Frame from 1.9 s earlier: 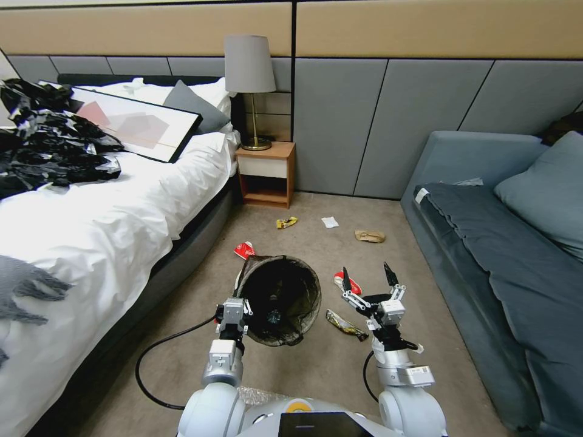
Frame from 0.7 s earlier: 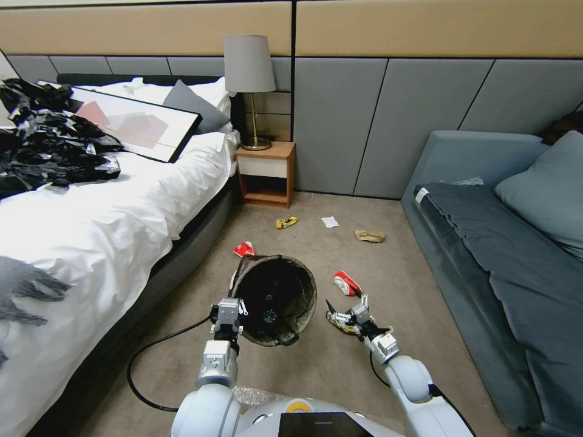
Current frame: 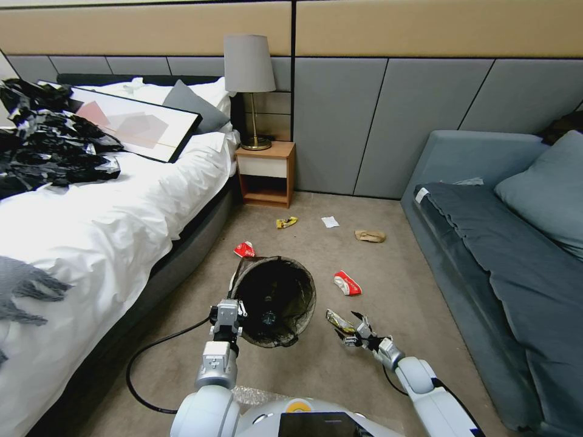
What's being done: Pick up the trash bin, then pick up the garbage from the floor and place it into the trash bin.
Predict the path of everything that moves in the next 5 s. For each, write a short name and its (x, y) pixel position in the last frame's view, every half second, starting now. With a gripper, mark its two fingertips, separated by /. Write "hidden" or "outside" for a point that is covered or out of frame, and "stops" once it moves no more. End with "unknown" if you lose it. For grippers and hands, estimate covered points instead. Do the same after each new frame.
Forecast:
silver and yellow snack wrapper: (346, 325) (346, 325) (346, 325) (346, 325) (345, 324) (345, 320) (345, 316) (339, 312) (313, 309) (288, 307) (272, 304)
robot's left gripper: (236, 287)/(236, 287) (235, 287)/(236, 287) (234, 288)/(235, 288) (235, 288)/(235, 288) (236, 288)/(236, 288) (236, 288)/(236, 288) (237, 288)/(237, 288) (240, 289)/(240, 289) (245, 293)/(245, 293) stops
robot's right gripper: (351, 314)/(336, 332) (350, 313)/(334, 329) (352, 313)/(336, 326) (352, 318)/(336, 330) (348, 321)/(339, 327) (344, 324)/(344, 324) (344, 322)/(344, 323) (343, 310)/(343, 310) (329, 262)/(329, 262) (285, 271)/(285, 271) (263, 315)/(262, 316)

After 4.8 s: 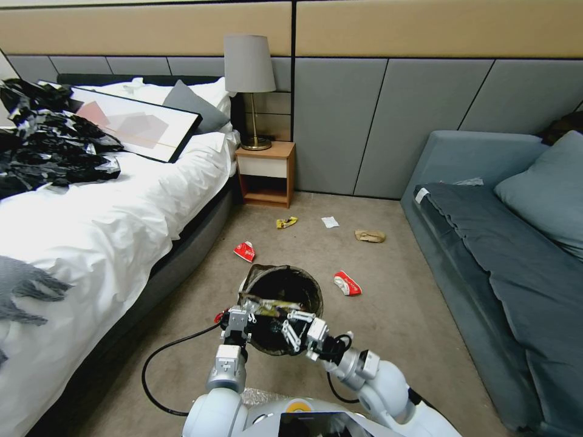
crushed red and white paper cup: (347, 283) (347, 283) (347, 283) (347, 283) (347, 283) (347, 283) (347, 283) (347, 283) (348, 286) (353, 305) (355, 311)
crumpled brown paper bag: (370, 236) (370, 236) (370, 236) (370, 236) (370, 236) (370, 236) (370, 236) (370, 236) (371, 238) (376, 249) (378, 253)
robot's right gripper: (265, 308)/(265, 308) (264, 318)/(263, 318) (271, 310)/(270, 310) (282, 294)/(269, 310) (294, 277)/(266, 306) (361, 257)/(323, 266) (395, 276)/(355, 278) (396, 277)/(358, 278) (395, 275)/(357, 277) (394, 273)/(356, 274) (391, 269)/(352, 273)

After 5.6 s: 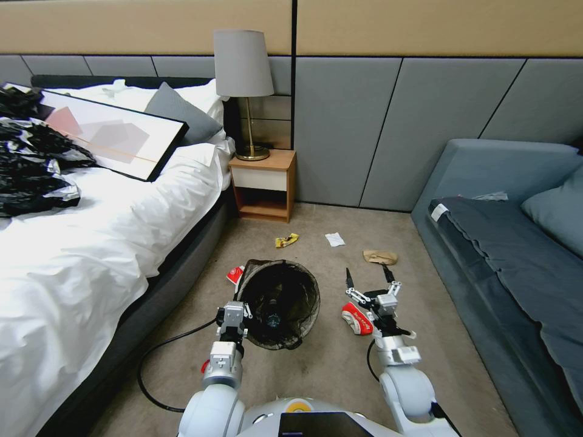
crushed red and white paper cup: (357, 319) (357, 319) (357, 319) (357, 319) (357, 319) (357, 319) (355, 319) (353, 315) (348, 288) (323, 257) (288, 284)
robot's right gripper: (379, 265)/(345, 271) (365, 282)/(338, 287) (361, 305)/(338, 312) (365, 318)/(343, 326) (365, 315)/(344, 322) (361, 319)/(348, 322) (355, 321)/(354, 321) (355, 322)/(355, 322) (348, 286)/(348, 286) (319, 254)/(319, 254) (285, 284)/(285, 284)

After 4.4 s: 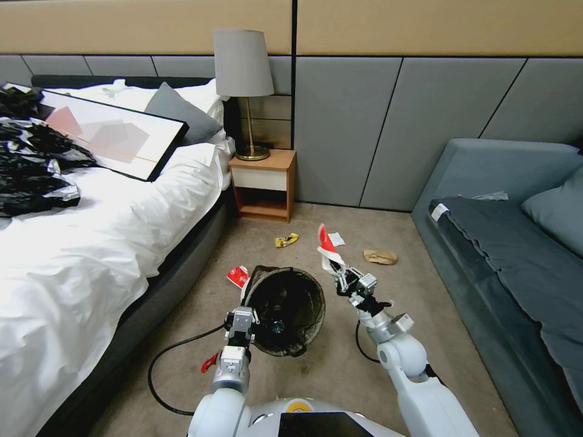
crushed red and white paper cup: (330, 251) (295, 279) (279, 297) (278, 303) (279, 305) (283, 303) (278, 302) stops
robot's right gripper: (328, 254)/(328, 254) (291, 277)/(291, 277) (278, 304)/(278, 304) (282, 304)/(279, 308) (290, 298)/(274, 318) (295, 296)/(273, 324) (307, 289)/(284, 315) (317, 275)/(290, 300) (381, 261)/(345, 270) (408, 278)/(370, 279) (410, 279)/(372, 280)

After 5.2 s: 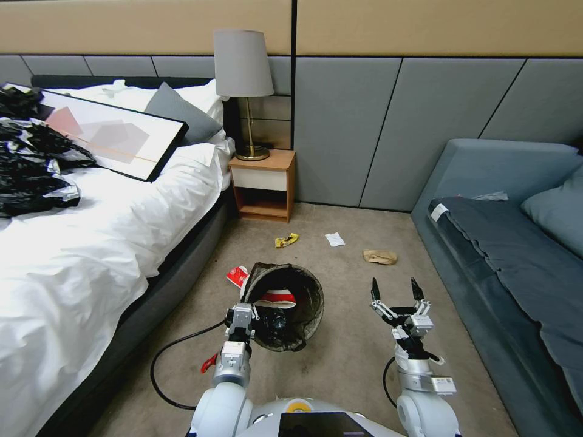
crumpled brown paper bag: (381, 258) (384, 265) (390, 276) (397, 290) (403, 302) (408, 314) stops
robot's right gripper: (410, 279)/(373, 279) (412, 278)/(375, 278) (414, 277)/(377, 277) (416, 277)/(379, 277) (416, 277)/(379, 278) (416, 276)/(379, 277) (423, 268)/(385, 269) (443, 268)/(406, 267) (447, 287)/(415, 290) (442, 291)/(417, 304) (424, 293)/(406, 308)

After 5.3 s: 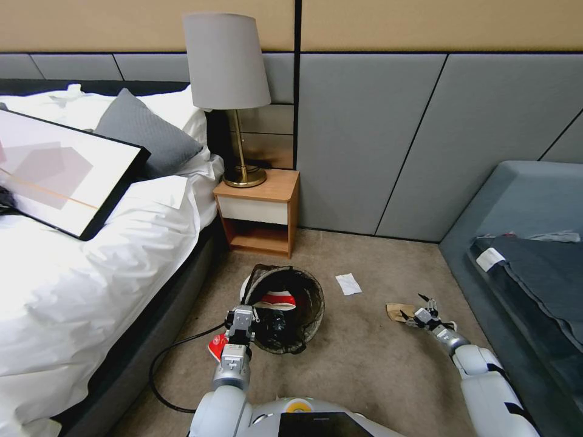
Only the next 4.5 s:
crumpled brown paper bag: (408, 314) (409, 314) (411, 315) (412, 315) (411, 313) (410, 313) (398, 304) (368, 284) (335, 274) (291, 303)
robot's right gripper: (418, 296)/(401, 312) (413, 305)/(395, 320) (413, 314)/(394, 326) (417, 320)/(398, 326) (414, 318)/(408, 320) (410, 317)/(410, 317) (404, 312)/(404, 312) (379, 281)/(379, 281) (328, 279)/(328, 279) (287, 316)/(287, 316)

